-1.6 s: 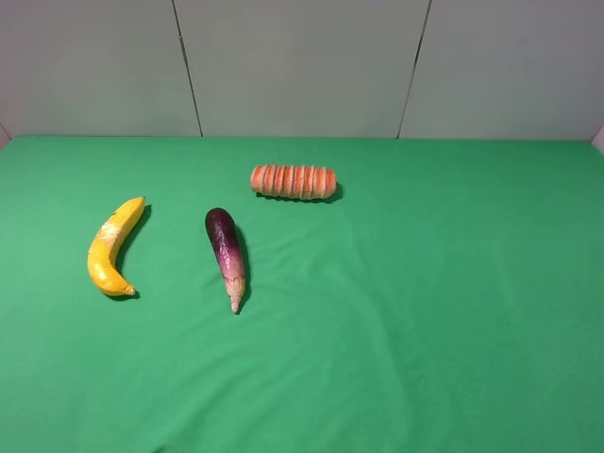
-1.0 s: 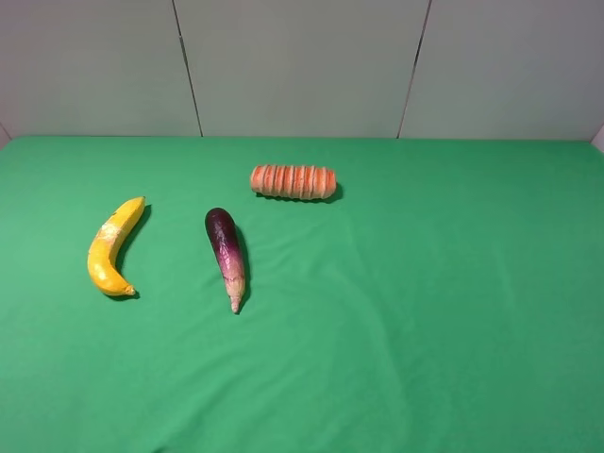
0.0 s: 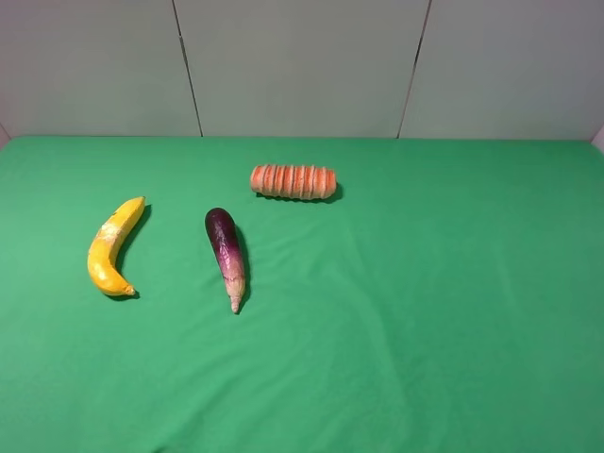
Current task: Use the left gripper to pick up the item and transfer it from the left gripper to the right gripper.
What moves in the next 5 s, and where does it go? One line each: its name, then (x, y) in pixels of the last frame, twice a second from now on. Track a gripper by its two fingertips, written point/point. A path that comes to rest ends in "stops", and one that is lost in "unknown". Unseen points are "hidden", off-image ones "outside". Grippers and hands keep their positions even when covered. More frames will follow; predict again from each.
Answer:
left gripper: outside outside outside (0, 234)/(13, 222) (6, 249)/(74, 239) (43, 256)/(118, 249) (77, 252)/(144, 247) (83, 257)/(141, 254) (97, 254)/(126, 254) (97, 253)/(123, 253) (90, 245)/(117, 247)

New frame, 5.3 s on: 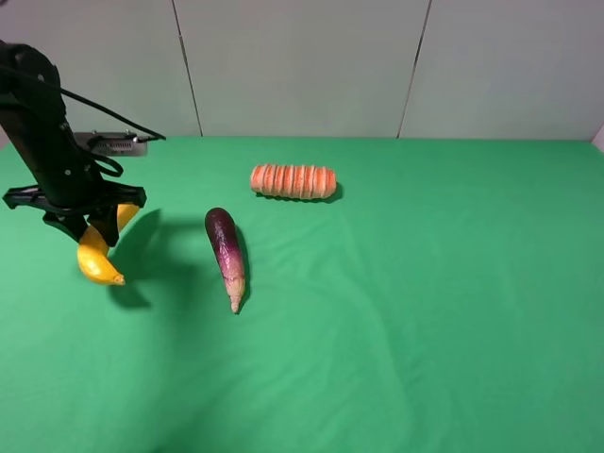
yellow banana: (104, 236) (91, 223) (78, 211) (75, 192) (89, 167) (160, 153) (239, 165) (298, 180) (337, 186) (340, 186) (343, 186)
left gripper: (84, 242)/(112, 244) (69, 228)/(99, 232) (53, 215)/(86, 219) (50, 195)/(84, 200) (65, 170)/(98, 176) (138, 152)/(168, 165) (218, 161)/(247, 177) (278, 177)/(306, 196) (318, 187)/(344, 210) stops
right gripper: outside outside outside outside outside outside (579, 174)/(602, 212) (539, 155)/(576, 194) (479, 129)/(532, 169) (453, 128)/(496, 169) (427, 126)/(461, 170)

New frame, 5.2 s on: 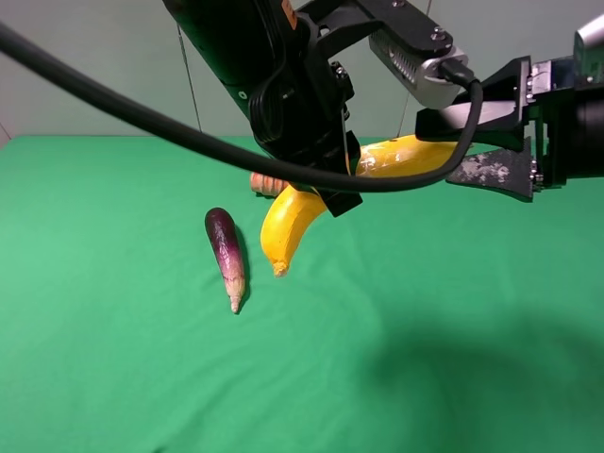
yellow banana: (344, 186) (344, 186) (344, 186) (344, 184) (343, 184) (337, 184) (343, 179) (353, 186) (357, 199) (359, 205) (362, 204)
left gripper: (324, 187)/(348, 210) (324, 187)/(348, 210) (324, 187)/(348, 210) (323, 187)/(347, 210) (319, 184)/(350, 213) (298, 167)/(362, 224) (288, 151)/(354, 195) (186, 119)/(249, 166) (33, 132)/(94, 184) outside outside
right gripper: (417, 126)/(446, 170) (399, 126)/(433, 166) (406, 137)/(425, 156) (408, 139)/(425, 153) (407, 137)/(424, 153) (405, 134)/(423, 150) (408, 132)/(425, 147) (410, 140)/(427, 155) (412, 156)/(430, 168) (414, 160)/(432, 173) (416, 160)/(434, 173)

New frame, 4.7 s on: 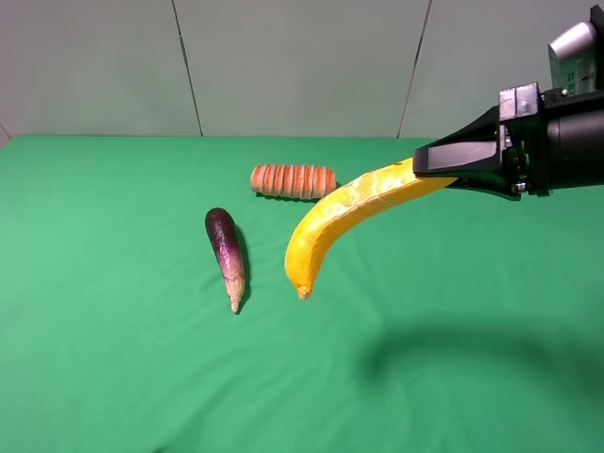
yellow banana: (360, 208) (364, 201) (365, 201) (378, 197) (393, 193) (448, 193) (462, 191) (448, 189) (433, 203) (420, 231) (413, 249)
right gripper: (414, 162)/(432, 175) (418, 158)/(435, 171) (418, 158)/(436, 171) (426, 158)/(444, 170) (437, 157)/(454, 169) (487, 160)/(505, 172) (497, 158)/(515, 170) (480, 153)/(499, 166) (462, 167)/(482, 180) (447, 193)/(468, 207) (439, 210)/(459, 224)

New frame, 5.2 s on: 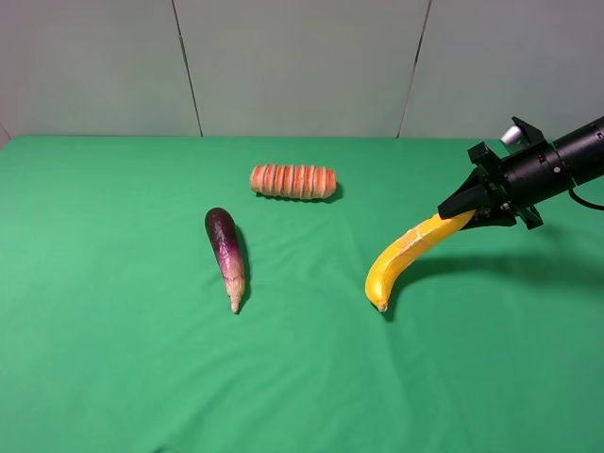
right gripper: (439, 211)/(459, 225) (434, 207)/(466, 233) (442, 192)/(486, 225) (472, 163)/(525, 194) (502, 135)/(563, 163) (532, 121)/(599, 141) (588, 141)/(602, 162) outside outside outside outside

